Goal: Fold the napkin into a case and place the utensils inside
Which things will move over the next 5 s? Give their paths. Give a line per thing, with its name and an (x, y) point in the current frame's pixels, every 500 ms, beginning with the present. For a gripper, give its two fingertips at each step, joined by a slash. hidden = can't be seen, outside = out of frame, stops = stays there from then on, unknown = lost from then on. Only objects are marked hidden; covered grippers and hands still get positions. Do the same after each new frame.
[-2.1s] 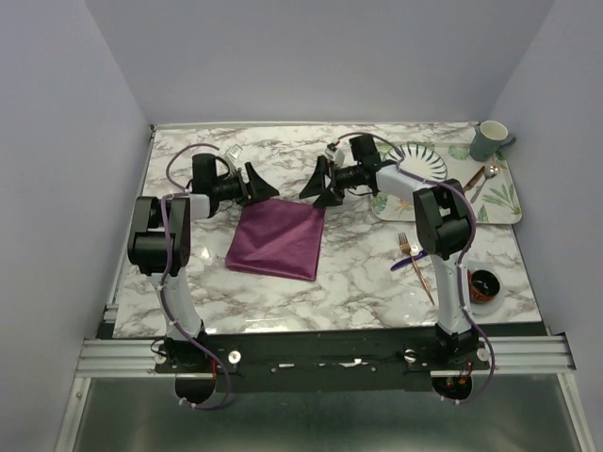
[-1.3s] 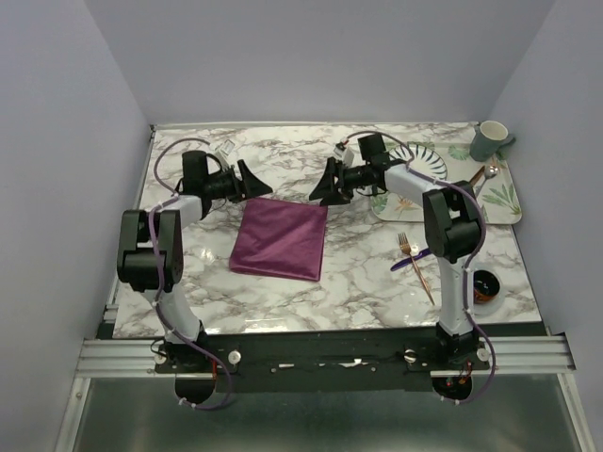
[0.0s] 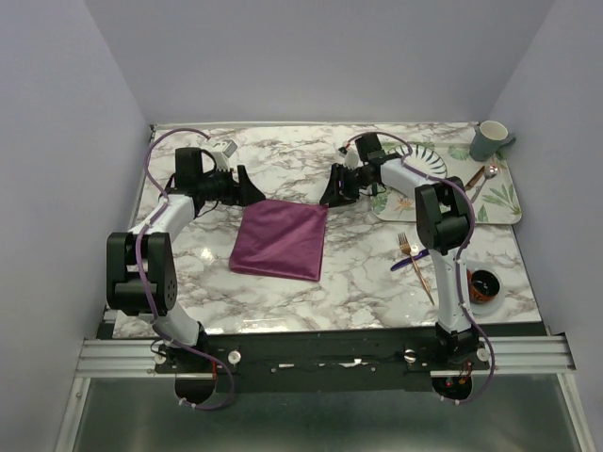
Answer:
purple cloth napkin: (280, 239) (280, 239) (279, 240) (274, 243) (269, 247) (271, 256) (274, 267) (274, 269) stops
robot's left gripper: (250, 193)/(265, 196) (250, 191)/(265, 193) (245, 190)/(260, 191) (230, 187)/(249, 186) (207, 190)/(226, 184) (202, 198)/(221, 192) (202, 198)/(222, 203) (246, 192)/(252, 203) (264, 208)/(267, 218) (265, 218)/(266, 223) (264, 227)/(264, 227)
robot's right gripper: (320, 204)/(328, 207) (322, 208)/(327, 210) (324, 212)/(324, 212) (313, 215)/(313, 215) (299, 226)/(299, 226) (302, 256)/(302, 256) (312, 273)/(312, 273) stops

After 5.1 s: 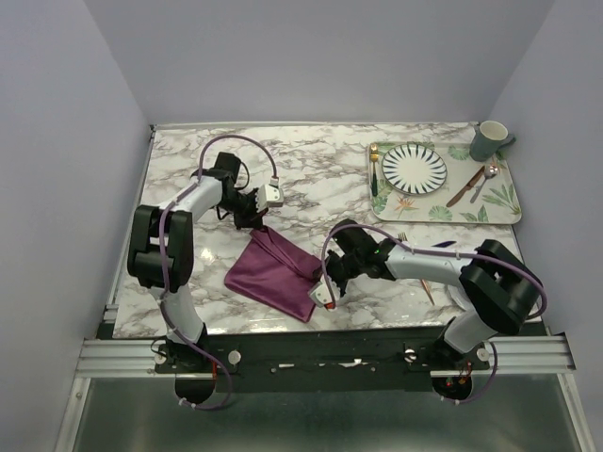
robot's left gripper: (262, 228)/(262, 228) (255, 241)/(255, 241) (252, 251)/(252, 251) (244, 240)/(245, 242) (248, 226)/(250, 235) (250, 246)/(251, 253) (248, 251)/(249, 256) (249, 253)/(249, 258) (248, 254)/(248, 254) (246, 250)/(246, 250) (246, 261)/(246, 261)
robot's right gripper: (313, 275)/(313, 275) (320, 282)/(320, 282) (320, 284)/(320, 284) (317, 277)/(317, 277) (319, 266)/(319, 266) stops

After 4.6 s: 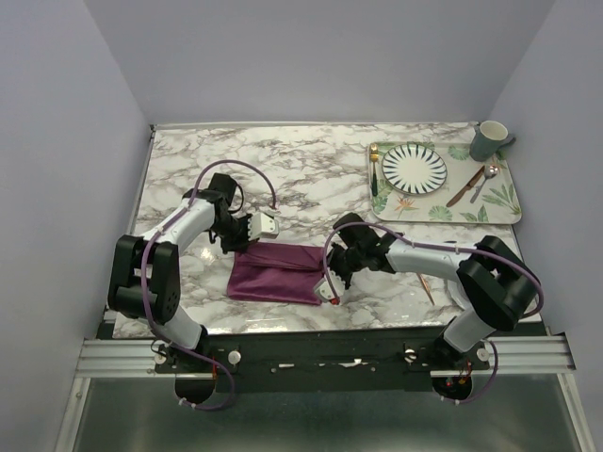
robot's left gripper: (245, 252)/(245, 252) (245, 262)/(245, 262) (239, 250)/(240, 255) (253, 229)/(255, 233) (254, 249)/(254, 250) (254, 247)/(254, 249) (254, 246)/(255, 248) (254, 246)/(255, 248) (254, 228)/(262, 235) (286, 231)/(293, 229) (266, 232)/(272, 227)
robot's right gripper: (321, 265)/(321, 265) (319, 267)/(319, 267) (317, 257)/(317, 257) (319, 257)/(319, 257) (320, 257)/(319, 257) (337, 265)/(330, 254) (317, 214)/(319, 210) (311, 246)/(312, 246) stops

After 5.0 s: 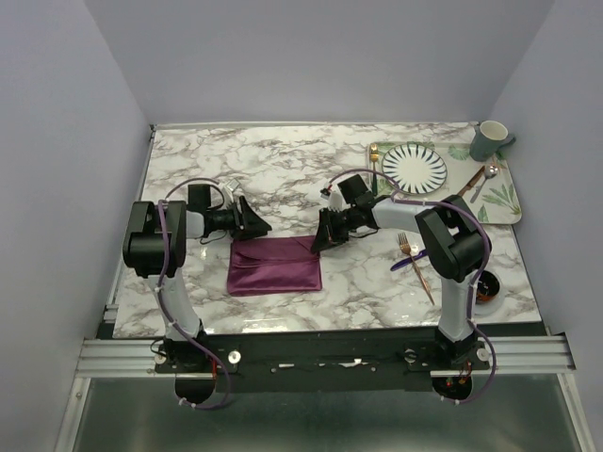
purple cloth napkin: (274, 266) (275, 266) (276, 262) (279, 254) (279, 254) (279, 255) stops
robot's left gripper: (266, 232)/(272, 227) (270, 233)/(275, 229) (260, 242)/(265, 236) (277, 219)/(280, 217) (304, 229)/(304, 228) (304, 231)/(304, 231) (303, 230)/(305, 229) (287, 228)/(291, 226) (262, 241)/(265, 238) (268, 242)/(271, 243) (264, 250)/(266, 250)
robot's right gripper: (314, 250)/(315, 250) (314, 249)/(315, 249) (314, 244)/(315, 244) (316, 238)/(317, 238) (315, 238)/(316, 238) (308, 229)/(311, 229) (311, 245)/(313, 246) (313, 244)/(314, 245) (313, 244)/(315, 245) (313, 247)/(314, 248) (306, 224)/(308, 225)

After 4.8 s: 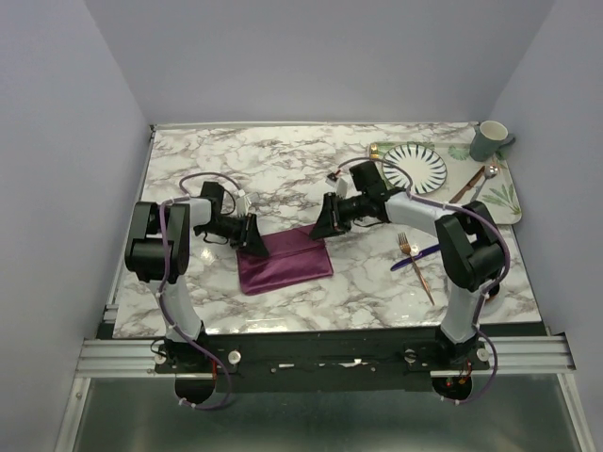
robot's left gripper: (267, 254)/(269, 253) (262, 248)/(265, 248) (275, 253)/(280, 267) (280, 276)/(281, 288) (282, 278)/(282, 278) (286, 276)/(286, 276) (284, 281)/(284, 292) (289, 281)/(289, 281) (290, 273)/(290, 273) (284, 270)/(285, 278) (281, 276)/(282, 289)

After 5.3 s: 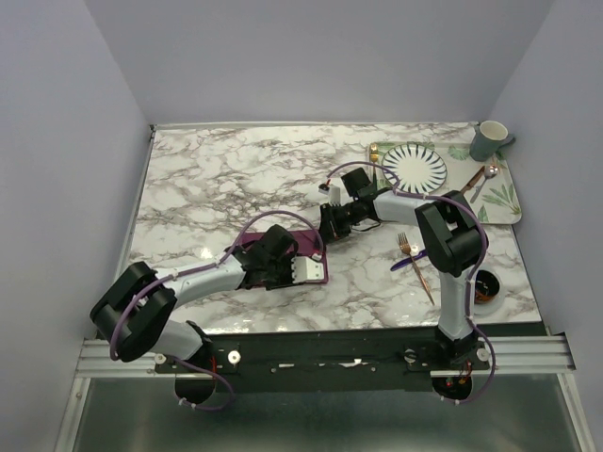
robot's left gripper: (285, 273)/(285, 282) (288, 280)/(288, 280) (286, 259)/(286, 259) (286, 251)/(286, 251) (286, 276)/(286, 276) (293, 250)/(293, 250) (288, 254)/(288, 254) (286, 269)/(286, 269) stops
robot's right gripper: (316, 246)/(317, 246) (316, 247)/(317, 247) (317, 247)/(317, 247) (317, 247)/(317, 247) (318, 254)/(318, 254) (318, 258)/(318, 258) (318, 258)/(318, 258) (318, 260)/(320, 258) (322, 246)/(327, 236) (311, 247)/(314, 234) (312, 249)/(312, 249)

